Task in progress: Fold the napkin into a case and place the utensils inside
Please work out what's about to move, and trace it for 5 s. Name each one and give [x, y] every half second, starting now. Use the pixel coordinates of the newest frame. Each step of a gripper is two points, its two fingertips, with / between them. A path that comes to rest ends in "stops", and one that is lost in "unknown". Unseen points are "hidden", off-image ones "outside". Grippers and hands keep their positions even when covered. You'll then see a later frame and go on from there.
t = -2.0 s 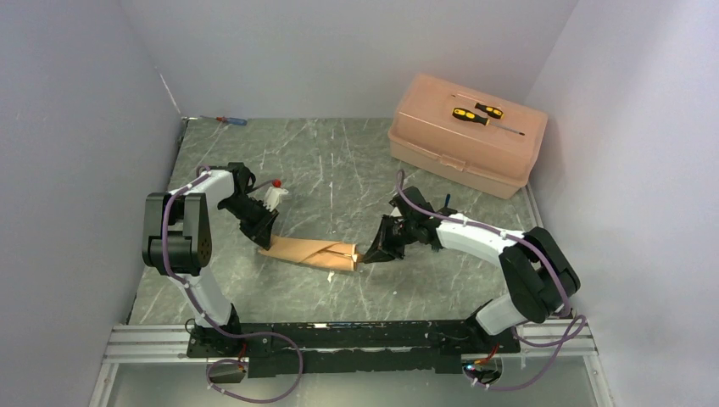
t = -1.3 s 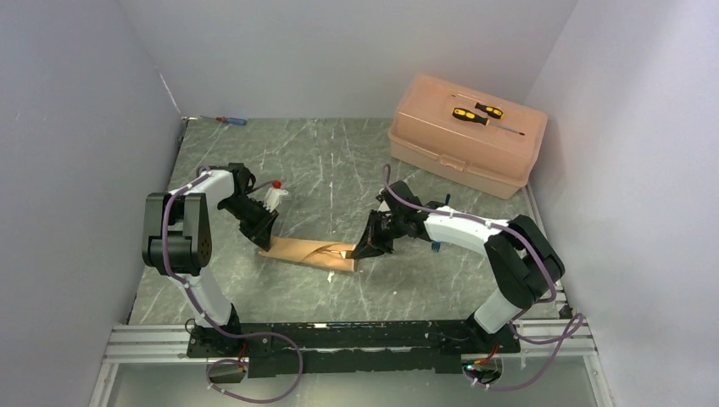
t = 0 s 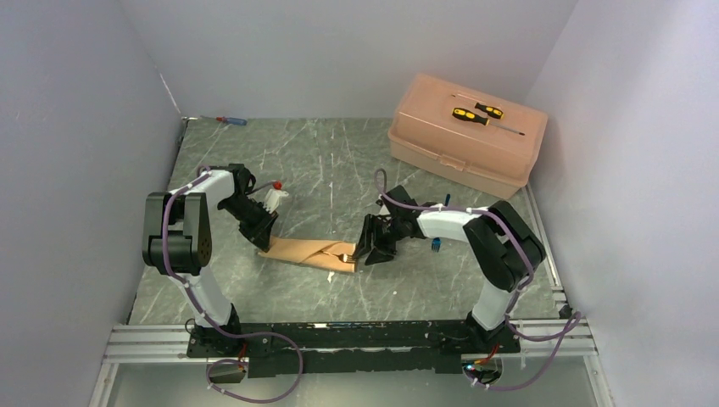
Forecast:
copper fork: [324, 254] [331, 256] [334, 256] [334, 256] [328, 254] [317, 250] stops
robot's right gripper: [354, 257]/[365, 262] [357, 251]/[361, 252] [360, 257]/[371, 258] [367, 264]/[375, 265] [363, 263]/[363, 263] [351, 258]/[351, 258] [350, 258]/[350, 258] [346, 253]/[346, 253] [345, 253]/[346, 253] [343, 253]/[350, 254] [351, 233]/[370, 234]

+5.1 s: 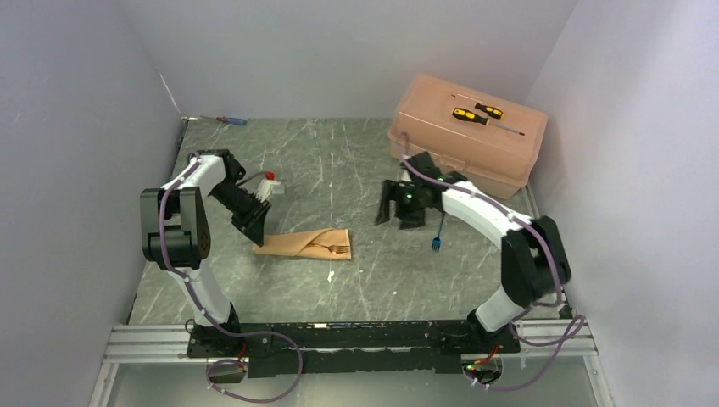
blue fork: [442, 223] [440, 221] [433, 219] [376, 197] [331, 198] [317, 205] [311, 210] [301, 169] [295, 163] stops
robot's left gripper: [261, 243]/[263, 244] [258, 224]/[265, 230] [253, 210]/[267, 218] [262, 190]/[271, 205] [285, 156]/[282, 188] [301, 171]/[291, 198] [292, 189]/[292, 189] [280, 155]/[280, 155] [273, 148]/[273, 148] [270, 149]/[270, 149] [270, 150]/[269, 156]
robot's right gripper: [377, 223]/[400, 227] [434, 227]/[455, 235] [434, 225]/[435, 225] [376, 205]/[377, 205] [333, 202]/[334, 202] [320, 209]/[320, 209] [310, 212]/[312, 212] [338, 192]/[354, 199] [329, 170]/[339, 179] [328, 170]/[334, 176] [329, 165]/[329, 165]

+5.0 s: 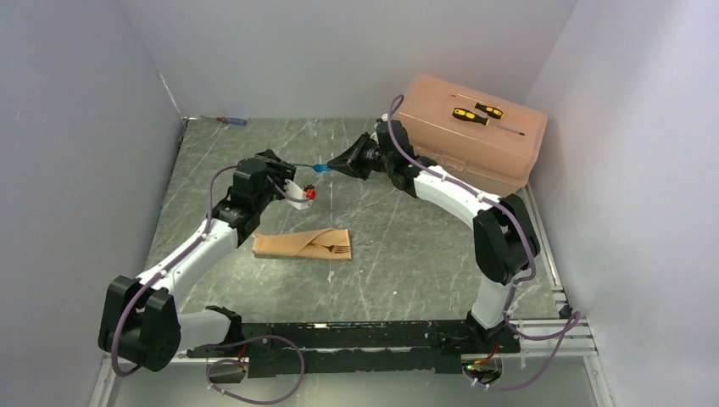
blue fork: [295, 164] [332, 175] [361, 224] [360, 238] [355, 238] [341, 238] [328, 239] [317, 239] [309, 241] stops
robot's left gripper: [271, 150]/[269, 166] [248, 189]/[262, 213] [247, 234]/[256, 238] [252, 246]/[257, 248] stops
robot's right gripper: [329, 164]/[330, 165] [368, 174]/[368, 174] [397, 216]/[398, 217] [394, 229]/[395, 229] [388, 227]/[388, 227] [373, 226]/[373, 227] [359, 228]/[360, 228] [349, 230]/[349, 230] [341, 230]/[341, 230] [336, 233]/[336, 234] [338, 235]/[339, 235]

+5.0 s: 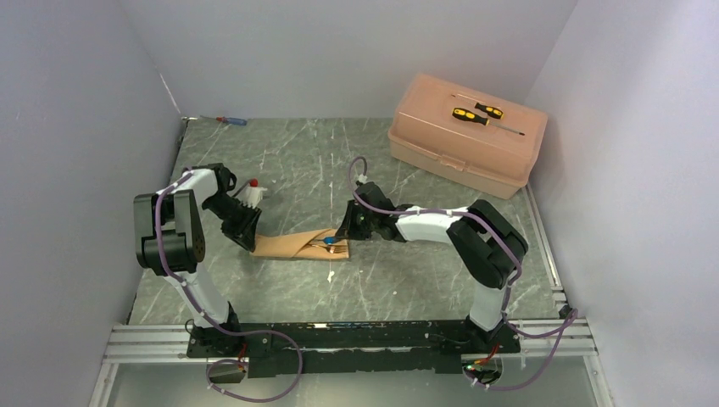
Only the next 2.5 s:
robot's left gripper: [250, 248]/[254, 250] [244, 239]/[255, 243] [222, 214]/[244, 222] [219, 213]/[240, 210] [227, 205]/[248, 205] [239, 201]/[263, 208]
robot's right gripper: [338, 235]/[339, 236] [338, 236]/[351, 237] [352, 205]/[382, 206] [454, 208]/[486, 217] [477, 202]/[506, 216] [468, 195]/[499, 205]

